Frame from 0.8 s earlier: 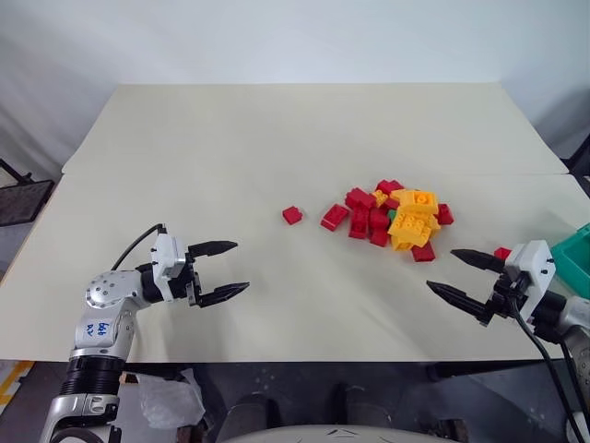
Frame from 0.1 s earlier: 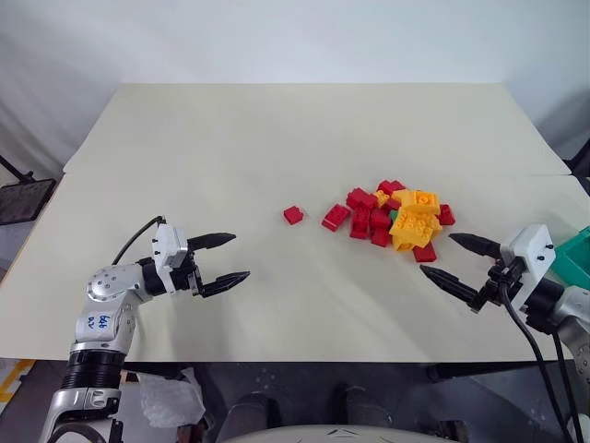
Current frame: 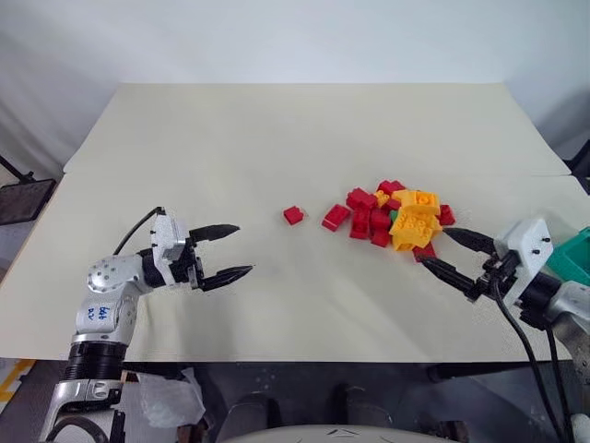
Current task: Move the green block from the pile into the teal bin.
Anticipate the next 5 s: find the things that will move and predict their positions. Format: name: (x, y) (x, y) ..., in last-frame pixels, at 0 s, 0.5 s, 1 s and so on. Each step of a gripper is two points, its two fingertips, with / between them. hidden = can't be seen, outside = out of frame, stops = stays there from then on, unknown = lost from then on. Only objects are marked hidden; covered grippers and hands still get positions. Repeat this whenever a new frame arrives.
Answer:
green block: (397, 216) (395, 215) (392, 216) (391, 217) (391, 217) (391, 217) (392, 217) (387, 216) (382, 216) stops
wide yellow block: (412, 227) (410, 224) (419, 207) (426, 200) (425, 201) hidden hidden hidden hidden hidden hidden
long yellow block: (419, 201) (417, 201) (419, 190) (437, 180) (445, 179) (445, 180) (446, 181) (442, 179) (436, 177) stops
small yellow block: (403, 241) (401, 240) (397, 239) (397, 239) (396, 238) (397, 239) (397, 239) (394, 238) stops
long red block: (360, 222) (359, 222) (354, 222) (353, 222) (352, 221) (353, 221) (353, 221) (349, 221) (345, 221) stops
long red block: (336, 217) (334, 217) (329, 216) (329, 217) (327, 216) (328, 216) (328, 216) (325, 216) (320, 216) stops
small red block: (381, 237) (379, 237) (374, 236) (373, 236) (373, 235) (373, 235) (373, 235) (370, 235) (365, 234) stops
red block: (380, 220) (378, 219) (374, 218) (372, 218) (372, 217) (372, 217) (372, 217) (369, 216) (364, 216) stops
left gripper: (241, 228)/(254, 267) (256, 223)/(267, 265) (263, 221)/(272, 265) (265, 219)/(274, 264) (265, 218)/(275, 262) (263, 217)/(273, 260) (260, 215)/(272, 258) (261, 215)/(274, 258) stops
right gripper: (442, 230)/(418, 257) (402, 223)/(393, 233) (402, 211)/(400, 215) (401, 208)/(396, 216) (397, 210)/(382, 226) (396, 207)/(382, 230) (395, 205)/(382, 234) (391, 204)/(380, 233) (387, 203)/(377, 232) (384, 204)/(374, 232) (382, 206)/(376, 235)

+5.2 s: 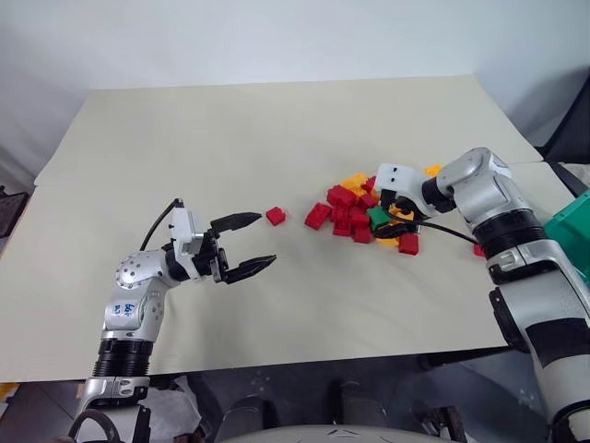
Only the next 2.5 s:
green block: (377, 218) (375, 223) (420, 175) (551, 161) hidden (584, 248)
long yellow block: (432, 177) (434, 177) (442, 181) stops
left gripper: (262, 215)/(277, 257) (263, 213)/(278, 256) (275, 208)/(290, 251) (317, 192)/(324, 239) (339, 192)/(344, 241) (342, 190)/(351, 234)
right gripper: (379, 207)/(372, 234) (374, 212)/(369, 234) (421, 165)/(409, 188) (543, 157)/(535, 172) outside outside

